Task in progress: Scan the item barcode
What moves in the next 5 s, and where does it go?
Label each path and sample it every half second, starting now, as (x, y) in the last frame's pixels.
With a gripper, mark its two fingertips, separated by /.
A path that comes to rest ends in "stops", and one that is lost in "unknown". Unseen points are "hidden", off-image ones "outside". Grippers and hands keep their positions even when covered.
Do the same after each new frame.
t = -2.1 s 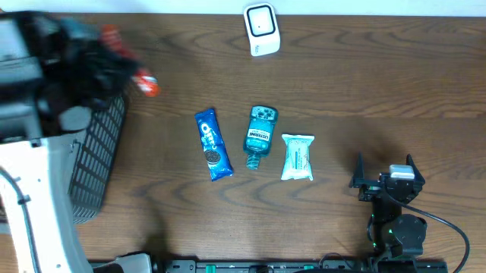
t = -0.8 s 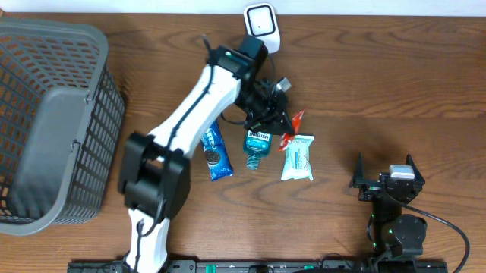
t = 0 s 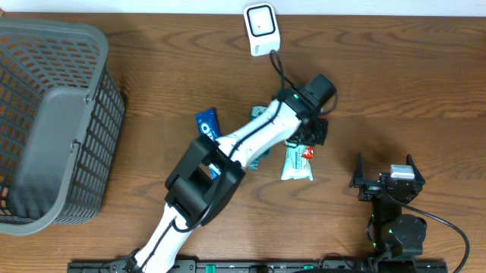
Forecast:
red Nescafe sachet: (314, 136) (325, 144) (329, 147) stops
robot's left gripper: (312, 140)/(314, 140) (303, 139)/(327, 144) (249, 56)/(293, 63) (101, 27)/(177, 33) outside/(40, 17) outside outside/(38, 80) outside/(48, 112) outside/(44, 130) outside/(32, 151) outside
robot's right gripper: (361, 153)/(405, 155) (361, 153)/(405, 155) (356, 153)/(400, 153) (340, 160)/(380, 154) (334, 173)/(371, 167) (331, 160)/(367, 160) (314, 156)/(344, 161) (325, 152)/(358, 166) (317, 149)/(340, 158) (340, 150)/(340, 150) (324, 153)/(324, 153)

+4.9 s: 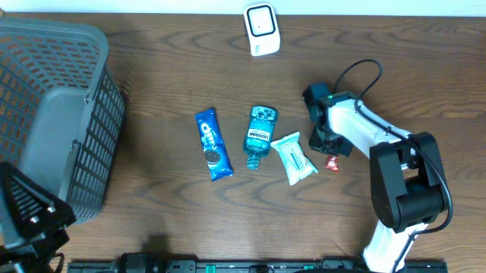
red Nescafe sachet: (332, 146) (320, 154) (320, 154) (320, 154) (320, 154) (322, 154) (311, 155) (301, 155) (282, 195) (265, 200) (256, 169)
teal Listerine bottle: (260, 136) (260, 136) (260, 136) (260, 136) (260, 136) (260, 136) (256, 133) (251, 131) stops
pale mint wipes packet: (294, 158) (294, 158) (294, 158) (294, 158) (294, 158) (294, 158) (285, 157) (275, 157) (262, 167) (257, 173) (257, 174)
robot's left gripper: outside outside/(5, 159) outside/(10, 157) outside/(26, 196) outside/(40, 211) outside/(40, 212) outside/(40, 211) outside/(40, 211) outside/(44, 208) outside/(45, 207) (2, 217)/(51, 204)
robot's right gripper: (333, 152)/(333, 152) (306, 134)/(309, 135) (304, 141)/(334, 142) (313, 153)/(332, 154) (311, 151)/(328, 148) (313, 147)/(336, 140) (287, 167)/(316, 165) (295, 151)/(304, 151) (284, 185)/(284, 185) (263, 192)/(263, 192) (255, 168)/(255, 168)

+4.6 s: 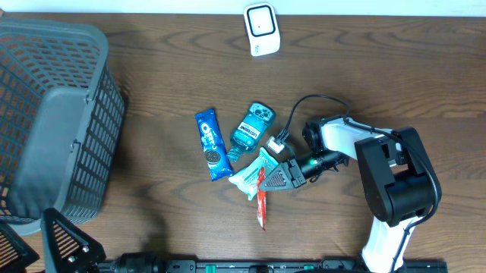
red Nescafe sachet: (261, 199) (254, 161) (249, 136) (246, 135) (252, 121) (265, 84) (257, 58) (250, 31) (242, 14) (235, 33) (228, 49)
robot's left gripper: outside/(46, 207) (3, 217)/(51, 203) (25, 196)/(76, 177) (47, 181)/(97, 162) (51, 182)/(98, 161) (76, 174)/(112, 154) (88, 175)/(122, 155) (94, 180)/(128, 160) stops
robot's right gripper: (260, 188)/(260, 188) (253, 161)/(253, 161) (250, 129)/(250, 129) (243, 136)/(243, 136) (243, 128)/(243, 128) (270, 78)/(270, 78) (251, 34)/(251, 34) (250, 11)/(250, 11) (253, 7)/(253, 7) (242, 26)/(242, 26) (246, 23)/(247, 27)

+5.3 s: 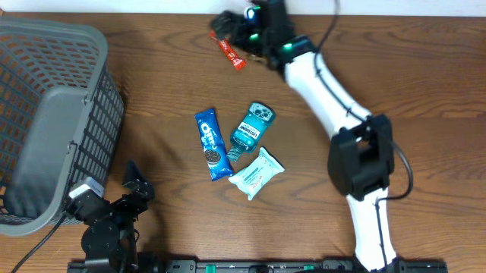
red Nescafe sachet: (228, 49) (228, 49) (228, 49) (228, 49) (229, 52) (234, 71) (244, 89) (243, 88) (242, 87) (249, 87) (261, 89)
robot's right gripper: (205, 28)/(234, 37) (205, 37)/(232, 29) (223, 30)/(227, 29) (228, 34)/(232, 33) (232, 49)/(234, 48) (243, 78)/(243, 78) (236, 74)/(267, 60) (227, 91)/(255, 81) (244, 95)/(252, 93) (249, 98)/(249, 98) (312, 68)/(312, 68)

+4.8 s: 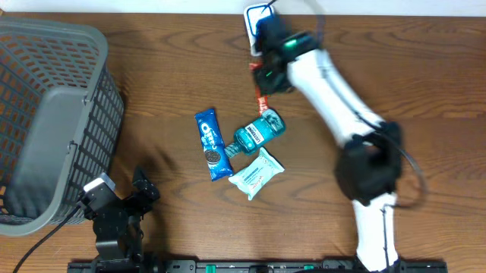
red Nescafe sachet: (260, 89) (263, 90) (264, 90) (265, 90) (288, 90) (348, 93) (430, 116) (476, 154) (480, 163) stops
robot's right gripper: (270, 84)/(270, 84) (309, 66)/(346, 67) (244, 90)/(275, 87) (253, 91)/(278, 89) (273, 95)/(273, 95) (351, 82)/(351, 82) (457, 110)/(457, 110) outside (405, 81)/(436, 100) (294, 95)/(323, 115) (260, 131)/(290, 110)

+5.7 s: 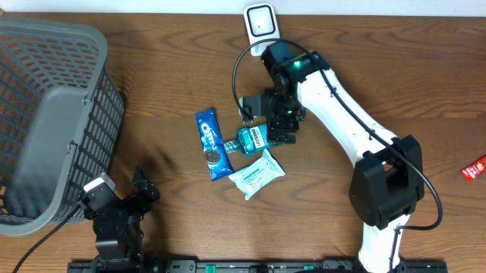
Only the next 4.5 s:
teal Listerine bottle: (259, 137) (258, 137) (258, 136) (257, 136) (255, 136) (247, 141) (239, 127) (237, 106) (229, 110) (226, 112)
robot's right gripper: (272, 144)/(270, 111) (273, 147)/(263, 117) (271, 142)/(266, 123) (270, 149)/(261, 120) (266, 145)/(261, 127) (257, 156)/(254, 139) (246, 137)/(243, 121) (242, 123)/(237, 107) (233, 129)/(227, 117) (229, 122)/(229, 124)

